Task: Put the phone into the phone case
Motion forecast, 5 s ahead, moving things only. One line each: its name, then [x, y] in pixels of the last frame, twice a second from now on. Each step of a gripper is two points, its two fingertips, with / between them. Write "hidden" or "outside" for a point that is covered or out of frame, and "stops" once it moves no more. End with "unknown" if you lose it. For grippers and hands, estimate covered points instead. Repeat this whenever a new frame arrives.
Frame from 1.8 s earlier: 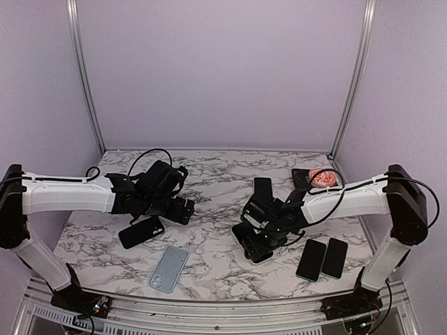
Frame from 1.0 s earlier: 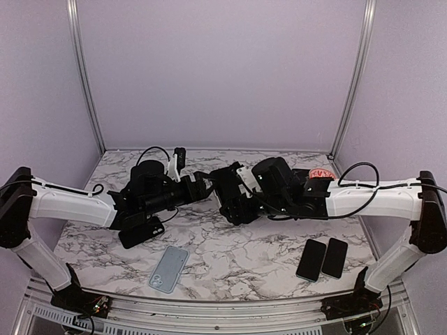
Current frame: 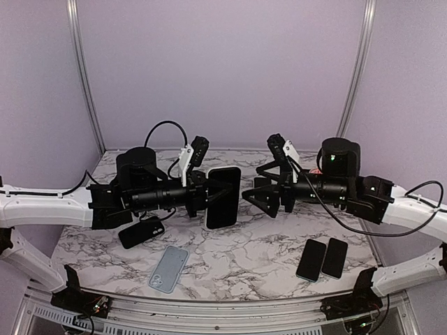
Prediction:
phone in white case: [223, 198] [229, 206] [230, 198] [226, 195] [226, 203] [229, 206] [234, 203] [239, 198] [237, 209] [242, 209] [243, 200]
robot's left gripper: [230, 185]/[231, 186] [241, 196]/[241, 199] [240, 188]/[241, 190] [234, 185]/[235, 188] [234, 194]/[235, 197] [237, 198]/[238, 201] [236, 190]/[240, 209] [235, 207]/[235, 210] [230, 214]/[231, 216] [233, 219]/[234, 222] [243, 211]/[244, 213]
robot's right gripper: [242, 196]/[256, 172] [239, 224]/[233, 199] [236, 227]/[231, 202] [238, 234]/[235, 206] [249, 189]/[245, 164] [236, 194]/[236, 192] [249, 189]/[248, 186] [259, 195]/[255, 155] [246, 220]/[239, 183] [240, 212]/[239, 206] [258, 194]/[260, 164]

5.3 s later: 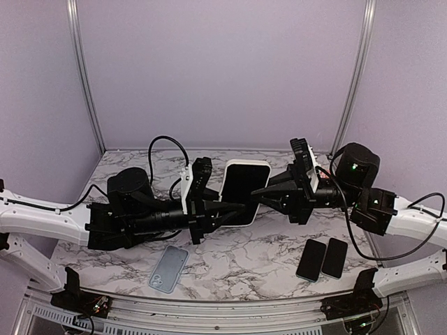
phone in white case: [243, 193] [246, 155] [229, 175] [228, 182] [233, 188] stops
light blue phone case: [168, 269] [168, 269] [168, 269] [168, 269] [168, 269] [168, 269] [168, 269] [187, 279] [220, 275] [229, 273] [229, 273]
robot's left gripper: [243, 204]/[244, 206] [194, 167]/[223, 176] [156, 167]/[188, 171] [150, 175]/[181, 178] [146, 181]/[176, 182] [154, 222]/[178, 226] [149, 257]/[163, 261] [174, 266]/[174, 266] [236, 264]/[236, 264] [242, 224]/[241, 248] [184, 267]/[189, 281]
robot's right gripper: [251, 192]/[251, 190] [253, 150]/[254, 149] [232, 173]/[233, 173] [231, 180]/[232, 181] [239, 184]/[244, 185] [245, 180]/[256, 180] [238, 182]/[249, 179] [244, 177]/[256, 173] [270, 183]/[283, 179] [264, 207]/[276, 201] [231, 259]/[241, 249]

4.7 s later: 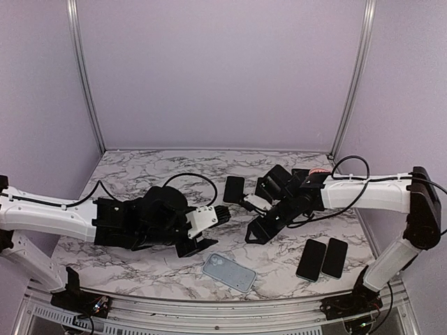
light blue phone case: [229, 273] [229, 273] [235, 261] [242, 250] stops
black phone with teal edge: [312, 260] [312, 260] [312, 260] [312, 260] [311, 260] [307, 261] [292, 264] [286, 267] [272, 242] [254, 237] [244, 249]
robot's left gripper: [210, 224]/[216, 243] [186, 269]/[192, 283] [188, 247]/[198, 260] [190, 234]/[202, 246] [194, 226]/[211, 242] [193, 230]/[210, 247] [195, 230]/[211, 246] [195, 230]/[211, 247] [196, 232]/[211, 250] [180, 223]/[199, 235] [177, 222]/[196, 234]
robot's right gripper: [246, 241]/[257, 232] [229, 263]/[235, 256] [244, 244]/[244, 244] [262, 232]/[285, 229] [303, 235]/[329, 241] [298, 251]/[321, 256] [277, 262]/[300, 260] [275, 272]/[295, 267] [267, 252]/[287, 247] [235, 236]/[255, 230] [232, 251]/[251, 241]

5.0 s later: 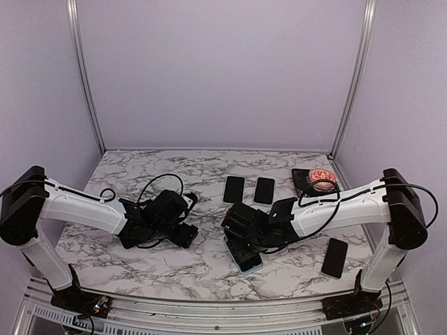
robot's left gripper: [177, 223]/[196, 234] [177, 223]/[196, 234] [177, 223]/[196, 235] [177, 223]/[195, 235] [176, 224]/[195, 236] [177, 221]/[196, 233] [183, 208]/[203, 214] [192, 218]/[210, 222] [212, 234]/[222, 247] [219, 242]/[225, 253] [222, 240]/[228, 251]
robot's right gripper: [233, 252]/[252, 242] [235, 253]/[254, 243] [233, 257]/[253, 248] [233, 258]/[260, 245] [237, 268]/[260, 256] [239, 266]/[258, 256] [238, 260]/[257, 249] [237, 260]/[258, 247] [249, 241]/[261, 236] [246, 251]/[246, 251] [246, 254]/[246, 254]

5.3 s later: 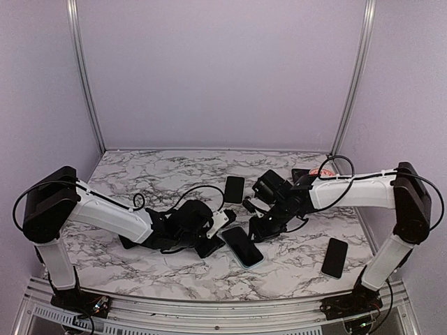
robot's left gripper: [217, 235]/[224, 245] [202, 230]/[211, 238] [198, 230]/[208, 238] [198, 231]/[207, 239] [197, 231]/[206, 239] stops
robot's right gripper: [249, 242]/[254, 240] [237, 252]/[260, 241] [236, 254]/[257, 242] [236, 256]/[257, 242] [238, 254]/[258, 242] [242, 254]/[257, 245] [243, 255]/[259, 245] [244, 247]/[264, 236] [250, 256]/[250, 256] [253, 261]/[253, 261] [240, 240]/[264, 228]

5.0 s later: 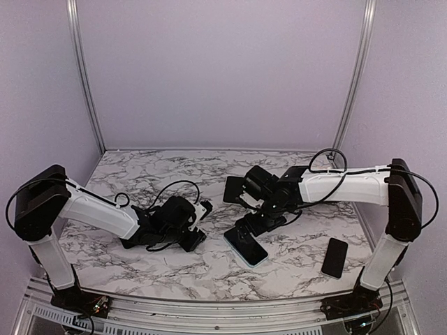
robot's left gripper: [194, 228]/[204, 238] [194, 227]/[205, 237] [193, 228]/[204, 237] [195, 209]/[213, 215] [212, 218]/[221, 219] [227, 227]/[229, 228] [227, 231]/[228, 231] [229, 231]/[229, 231] [217, 211]/[225, 215] [202, 202]/[212, 206] [202, 207]/[213, 210]
robot's right gripper: [240, 240]/[264, 228] [240, 256]/[263, 243] [243, 257]/[260, 246] [241, 233]/[243, 232] [247, 221]/[254, 218] [240, 230]/[241, 229] [240, 232]/[241, 232] [243, 234]/[255, 231] [242, 254]/[265, 241] [242, 255]/[258, 244] [242, 252]/[258, 241]

